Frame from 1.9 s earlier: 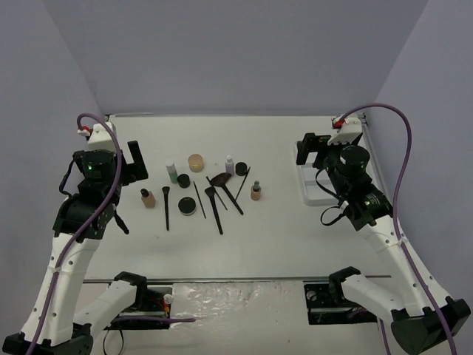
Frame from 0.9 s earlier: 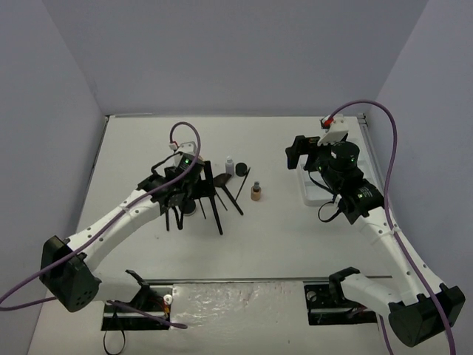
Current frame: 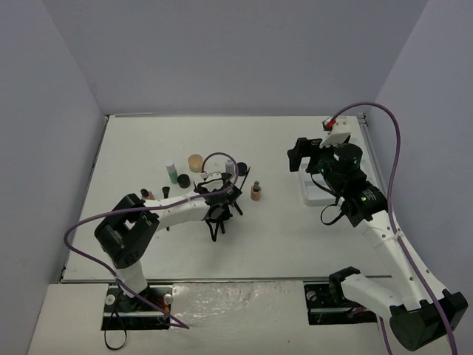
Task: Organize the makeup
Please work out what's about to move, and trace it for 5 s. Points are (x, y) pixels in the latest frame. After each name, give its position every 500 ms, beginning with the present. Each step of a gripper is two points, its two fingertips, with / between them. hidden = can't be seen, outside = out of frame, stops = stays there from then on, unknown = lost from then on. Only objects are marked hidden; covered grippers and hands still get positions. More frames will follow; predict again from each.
black powder brush: (217, 209) (217, 203) (235, 178) (252, 154) (263, 148) (301, 149) (339, 150) (336, 146) (332, 147) stops
left gripper: (222, 209)/(231, 216) (224, 209)/(230, 213) (235, 188)/(240, 193) (247, 167)/(251, 172) (243, 158)/(249, 183) (212, 161)/(220, 193) (179, 170)/(187, 202) (183, 170)/(193, 202) (200, 168)/(210, 198) (223, 178)/(230, 199) (236, 189)/(243, 201)
right gripper: (293, 171)/(289, 151) (284, 169)/(281, 153) (263, 160)/(265, 154) (242, 152)/(250, 155) (256, 144)/(261, 148) (299, 144)/(303, 148) (341, 147)/(344, 150) (339, 140)/(342, 147) (337, 128)/(345, 144) (319, 141)/(331, 152) (311, 152)/(324, 160)

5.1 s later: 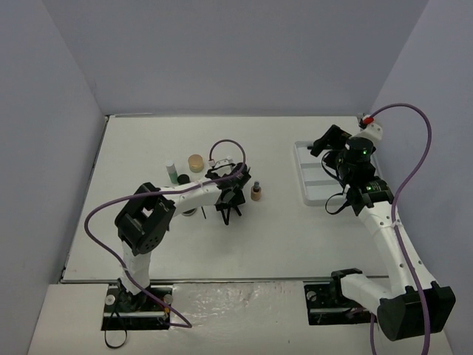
large fan brush: (226, 192) (222, 194) (218, 197) (220, 185) (234, 150) (245, 144) (252, 143) (329, 143) (332, 145) (329, 150) (328, 151)
left gripper: (236, 191)/(244, 202) (234, 201)/(239, 206) (231, 207)/(236, 211) (225, 204)/(228, 208) (226, 178)/(230, 183) (238, 172)/(240, 177) (239, 164)/(242, 180) (191, 173)/(200, 203) (171, 186)/(183, 218) (172, 190)/(183, 222) (176, 189)/(186, 218)
right gripper: (312, 154)/(326, 162) (311, 160)/(325, 168) (309, 163)/(323, 170) (298, 162)/(294, 149) (246, 153)/(261, 164) (231, 155)/(243, 166) (243, 151)/(250, 155) (325, 141)/(329, 146) (328, 142)/(332, 147) (325, 138)/(331, 154) (330, 125)/(340, 141)

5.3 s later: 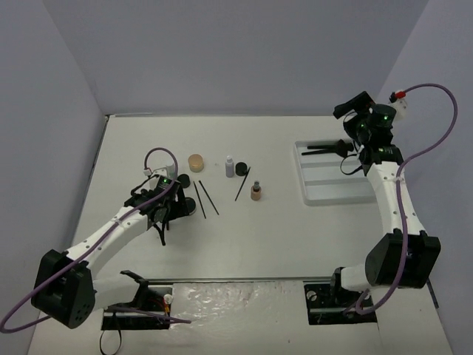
small black blush brush: (166, 207) (166, 207) (168, 207) (169, 198) (198, 156) (225, 152) (228, 149) (229, 146) (266, 140) (316, 151) (332, 157)
left gripper: (180, 188)/(188, 214) (177, 202)/(182, 219) (176, 213)/(181, 220) (176, 210)/(180, 214) (196, 178)/(199, 182) (221, 173)/(224, 177) (222, 171)/(225, 175) (227, 169)/(230, 175) (222, 162)/(230, 194) (213, 174)/(221, 205) (212, 179)/(220, 211)
right gripper: (335, 115)/(347, 130) (310, 133)/(325, 145) (303, 143)/(318, 152) (290, 144)/(307, 155) (243, 146)/(260, 160) (217, 154)/(235, 166) (220, 149)/(235, 160) (224, 149)/(232, 154) (263, 138)/(267, 143) (315, 147)/(319, 151) (331, 140)/(336, 154)

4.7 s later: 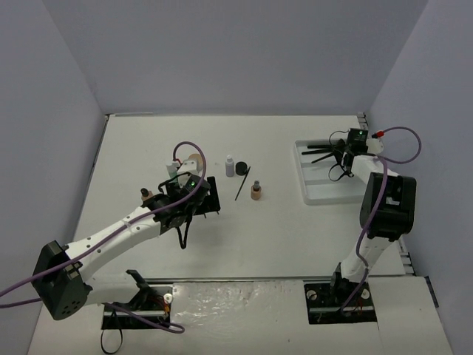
thin black brush: (200, 200) (200, 200) (200, 200) (201, 199) (202, 199) (201, 199) (201, 198) (202, 196) (219, 172) (236, 168) (242, 166)
left gripper: (211, 177)/(219, 209) (213, 180)/(220, 212) (220, 186)/(225, 211) (216, 192)/(220, 209) (211, 198)/(216, 207) (208, 196)/(212, 201) (209, 191)/(213, 195) (208, 189)/(212, 193) (219, 170)/(221, 174) (234, 167)/(236, 172) (241, 165)/(243, 170)
right gripper: (333, 149)/(336, 154) (330, 136)/(336, 154) (327, 128)/(337, 146) (317, 137)/(329, 152) (307, 147)/(321, 158) (303, 151)/(318, 160) (303, 152)/(318, 161) (293, 153)/(309, 164) (256, 152)/(273, 166) (234, 158)/(248, 170) (236, 156)/(242, 159)

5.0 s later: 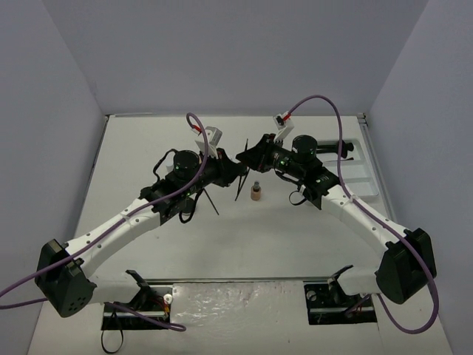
thin black brush: (242, 166) (259, 156) (330, 150) (327, 150) (325, 151) (325, 151) (325, 151) hidden hidden hidden (325, 151)
thin black brush: (209, 197) (209, 197) (209, 197) (209, 197) (209, 197) (209, 197) (209, 197) (211, 194) (215, 186) (233, 171) (243, 171)
left gripper: (241, 165)/(243, 170) (228, 152)/(238, 184) (217, 163)/(226, 195) (220, 169)/(228, 199) (221, 172)/(229, 202) (221, 175)/(226, 192) (217, 182)/(221, 190) (215, 184)/(218, 189) (216, 181)/(218, 185) (232, 164)/(234, 169) (243, 165)/(245, 169)
right gripper: (236, 156)/(242, 159) (255, 146)/(260, 150) (336, 143)/(339, 147) (331, 141)/(335, 147) (330, 135)/(336, 151) (338, 118)/(349, 136) (316, 136)/(329, 149) (295, 145)/(309, 157) (267, 150)/(283, 163) (244, 153)/(259, 162) (236, 154)/(242, 157)

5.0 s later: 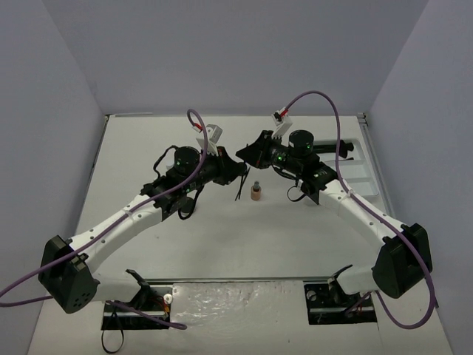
thin black brush: (243, 171) (268, 164) (316, 151) (323, 149) stops
thin black brush: (242, 184) (242, 184) (242, 184) (242, 184) (242, 184) (242, 184) (242, 184) (242, 185) (226, 199) (233, 173) (244, 160)
left gripper: (243, 165)/(245, 169) (234, 166)/(237, 182) (219, 174)/(221, 203) (215, 176)/(217, 207) (224, 174)/(224, 205) (245, 168)/(238, 197) (249, 178)/(243, 199) (245, 190)/(243, 198) (228, 209)/(227, 213) (229, 188)/(228, 194) (239, 171)/(239, 177)
right gripper: (236, 154)/(242, 157) (266, 149)/(271, 153) (325, 141)/(328, 146) (333, 138)/(337, 146) (334, 130)/(340, 146) (341, 122)/(350, 139) (325, 134)/(338, 147) (320, 141)/(333, 153) (301, 148)/(317, 160) (269, 148)/(282, 157) (245, 148)/(255, 155)

